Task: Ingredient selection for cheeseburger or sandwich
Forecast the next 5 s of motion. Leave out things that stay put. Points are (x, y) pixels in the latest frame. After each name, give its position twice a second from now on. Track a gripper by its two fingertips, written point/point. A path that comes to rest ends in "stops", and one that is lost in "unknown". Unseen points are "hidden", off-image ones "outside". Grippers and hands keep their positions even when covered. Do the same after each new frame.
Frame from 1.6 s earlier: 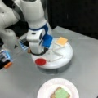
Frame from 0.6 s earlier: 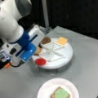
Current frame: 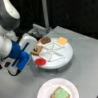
gripper: (28, 63)/(36, 51) (31, 65)/(37, 54) (33, 66)/(39, 55) (34, 66)/(39, 55) (34, 65)/(38, 54) (33, 65)/(36, 53) (34, 64)/(36, 52) (35, 64)/(37, 53) (36, 65)/(38, 54) (36, 66)/(38, 54) (37, 65)/(39, 54)

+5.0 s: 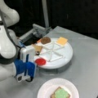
red tomato slice: (41, 62) (41, 62) (41, 61) (42, 61) (42, 61) (40, 60) (39, 60) (41, 65) (46, 75) (52, 86) (57, 92)
gripper: (37, 65)/(39, 54) (37, 65)/(39, 54) (38, 64)/(40, 54) (39, 61)/(40, 58) (39, 61)/(40, 60) (38, 60)/(38, 59) (36, 60)/(36, 59) (38, 65)/(38, 64) (42, 75)/(42, 74) (50, 88)/(50, 87) (54, 92)/(55, 91)

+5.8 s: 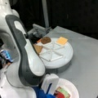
red tomato slice: (59, 95) (60, 96) (60, 96) (60, 96) (61, 96) (61, 96) (61, 96) (61, 95) (62, 93) stops
gripper: (56, 95)/(57, 94) (57, 95)/(58, 94) (57, 95)/(57, 94) (57, 95)/(57, 94) (58, 94)/(59, 93) (58, 94)/(59, 93) (58, 94)/(59, 93) (58, 94)/(59, 93) (57, 96)/(60, 90) outside/(61, 86) (55, 96)/(61, 82)

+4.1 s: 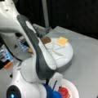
gripper: (57, 96)/(60, 89) outside/(61, 85) (54, 96)/(61, 81) (51, 87)/(60, 73) (47, 74)/(57, 62) (41, 62)/(50, 51) (41, 54)/(50, 45) (43, 50)/(52, 42) (44, 51)/(52, 43) (45, 51)/(52, 43) (45, 52)/(52, 45)

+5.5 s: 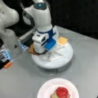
gripper: (45, 53)/(53, 46) (46, 53)/(53, 46) (46, 53)/(54, 46) (47, 54)/(55, 47) (47, 54)/(54, 47) (47, 54)/(54, 47) (47, 54)/(55, 47) (47, 54)/(55, 47) (47, 53)/(55, 47) (48, 53)/(55, 46) (48, 53)/(54, 46)

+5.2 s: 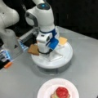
brown bread slice: (35, 50) (35, 50) (34, 51) (34, 51) (35, 53) (35, 54) (35, 55) (35, 56) (36, 57) (37, 58) (38, 59)
brown burger patty: hidden hidden hidden (43, 41) (42, 42) (40, 43) (39, 44) (39, 44) (38, 45) (36, 47) (36, 47)
yellow cheese slice: (62, 41) (62, 40) (60, 40) (60, 40) (58, 39) (56, 39) (55, 39) (54, 39) hidden hidden hidden
gripper: (48, 53)/(54, 46) (48, 53)/(54, 46) (49, 53)/(54, 46) (50, 53)/(53, 46) (50, 54)/(53, 46) (50, 54)/(52, 46) (51, 53)/(51, 45) (50, 53)/(50, 45) (51, 53)/(50, 45) (52, 53)/(49, 45) (52, 53)/(48, 45)

